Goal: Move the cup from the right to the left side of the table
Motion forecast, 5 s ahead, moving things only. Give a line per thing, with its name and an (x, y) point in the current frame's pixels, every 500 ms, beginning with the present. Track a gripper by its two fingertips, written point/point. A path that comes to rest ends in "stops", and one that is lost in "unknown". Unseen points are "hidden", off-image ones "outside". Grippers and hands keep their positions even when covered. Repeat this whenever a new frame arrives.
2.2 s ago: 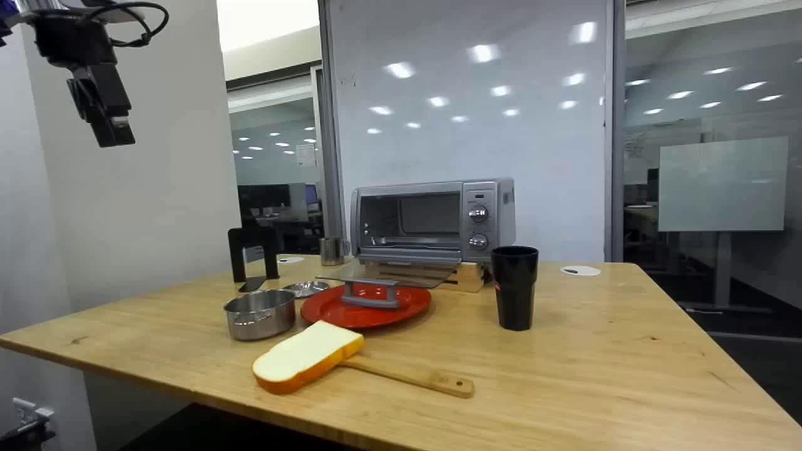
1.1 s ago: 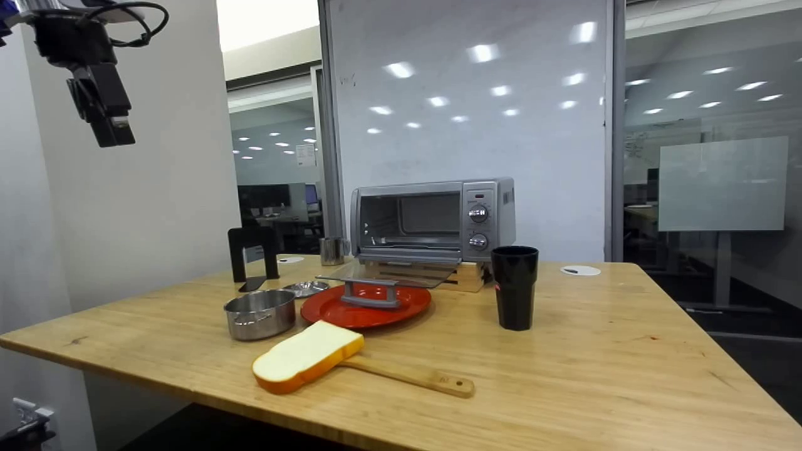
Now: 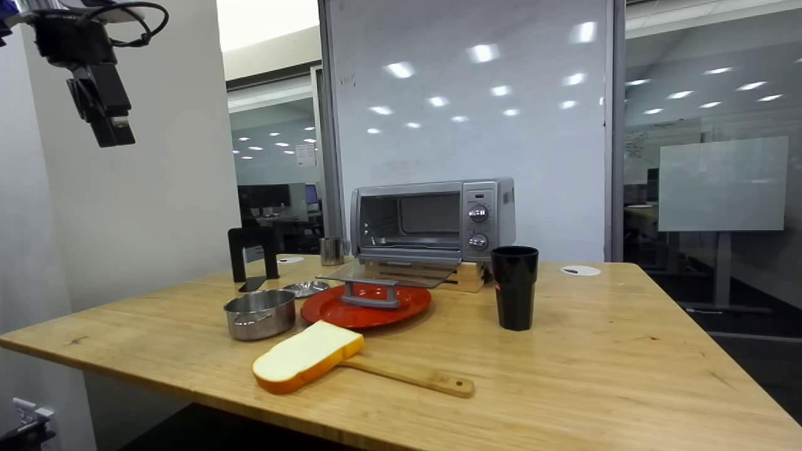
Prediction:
gripper: (126, 145)/(110, 146) (126, 145)/(110, 146) (126, 145)/(110, 146) (126, 145)/(110, 146) (126, 145)/(110, 146) (126, 145)/(110, 146) (176, 136)/(159, 137) (264, 144)/(246, 139) (329, 158)/(311, 152) (332, 155)/(314, 150) (390, 125)/(371, 126)

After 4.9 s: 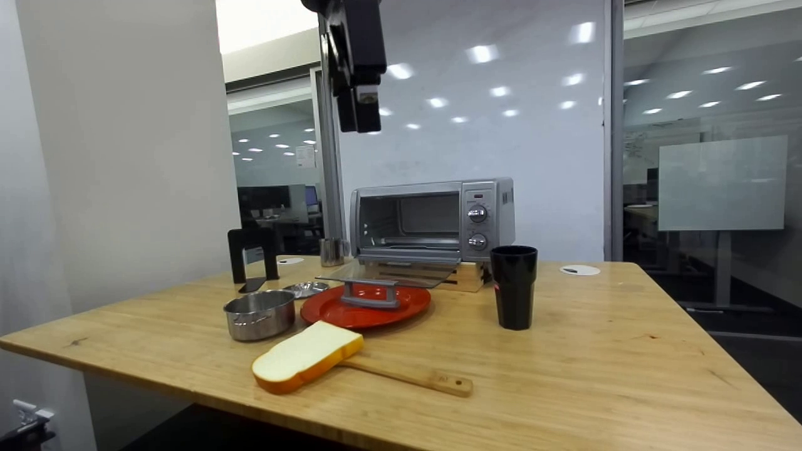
gripper: (369, 131)/(351, 130) (464, 134)/(435, 138) (568, 142)/(524, 147) (589, 154)/(546, 156) (592, 152)/(548, 155) (593, 177)/(550, 175) (590, 213)/(549, 207) (566, 217)/(530, 210) (548, 234)/(513, 225) (541, 249)/(506, 239) (541, 263)/(504, 252)

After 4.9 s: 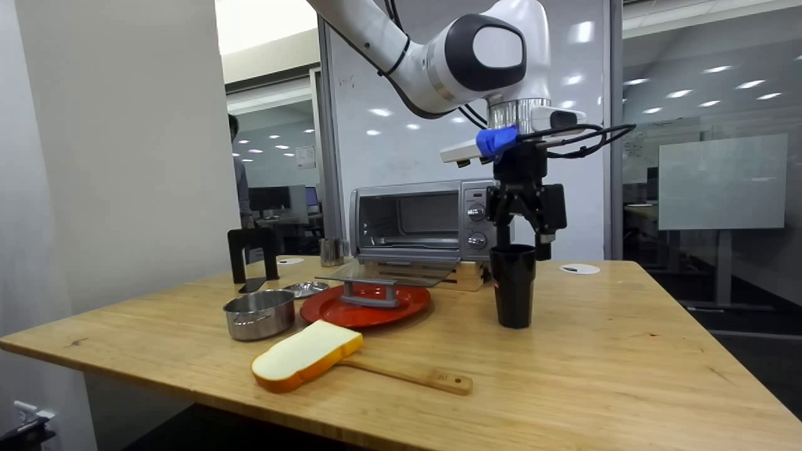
black cup: (514, 287) (514, 287) (514, 287) (514, 287) (513, 283) (512, 269) (494, 212) (449, 155) (415, 145) (411, 146) (398, 151)
gripper: (540, 261)/(504, 250) (559, 271)/(518, 260) (569, 284)/(527, 272) (557, 278)/(523, 267) (541, 275)/(528, 270) (529, 264)/(526, 263) (516, 196)/(513, 196) (462, 134)/(459, 134) (428, 134)/(425, 134) (428, 134)/(425, 134) (415, 139)/(412, 139)

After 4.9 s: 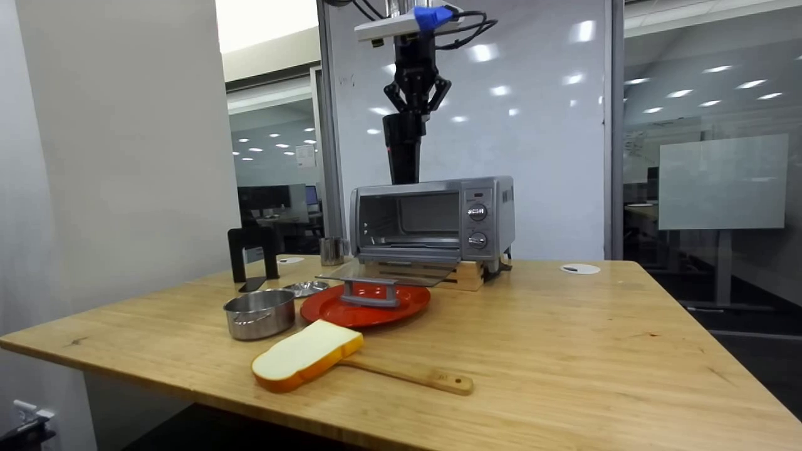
black cup: (402, 149) (372, 164) (335, 163) (320, 172) (331, 194) (327, 195) (325, 195) (323, 195) (308, 199) (290, 208) (289, 220)
gripper: (419, 137)/(416, 137) (387, 155)/(385, 155) (348, 154)/(346, 154) (334, 162)/(331, 162) (345, 185)/(343, 185) (339, 184)/(337, 184) (338, 184)/(336, 185) (338, 184)/(336, 184) (319, 187)/(317, 187) (301, 199)/(299, 199) (301, 211)/(298, 211)

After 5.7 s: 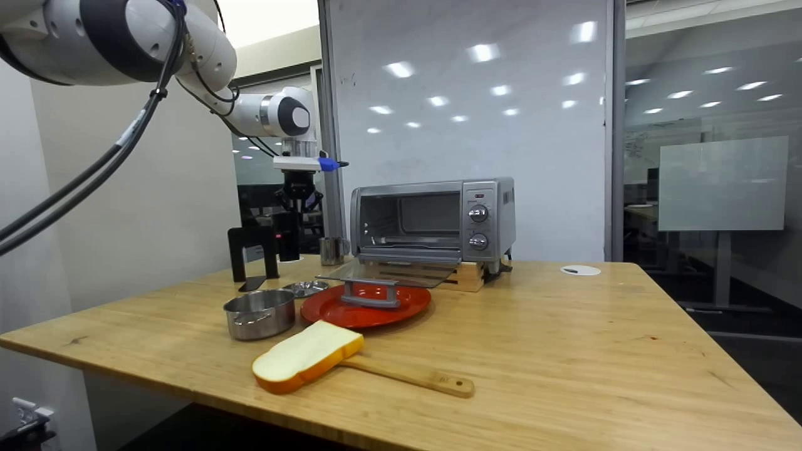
black cup: (287, 237) (290, 244) (293, 250) (297, 255) stops
gripper: (300, 226)/(298, 226) (303, 233)/(301, 233) (306, 239)/(304, 239) (308, 242)/(306, 242) (311, 241)/(309, 242) (318, 239)/(304, 240) (323, 225)/(294, 228) (302, 182)/(271, 185) (264, 159)/(230, 160) (239, 159)/(203, 157) (221, 160)/(182, 156)

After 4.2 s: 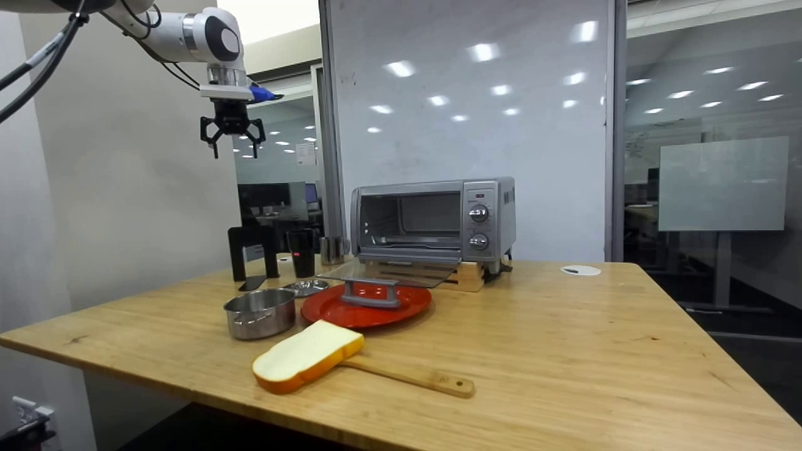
gripper: (253, 159)/(218, 159) (231, 159)/(193, 156) (216, 162)/(175, 157) (212, 165)/(171, 160) (191, 164)/(148, 159) (133, 156)/(84, 151) (106, 156)/(54, 151) (71, 154)/(22, 149) (64, 154)/(17, 149) (75, 152)/(33, 148) (56, 134)/(29, 131)

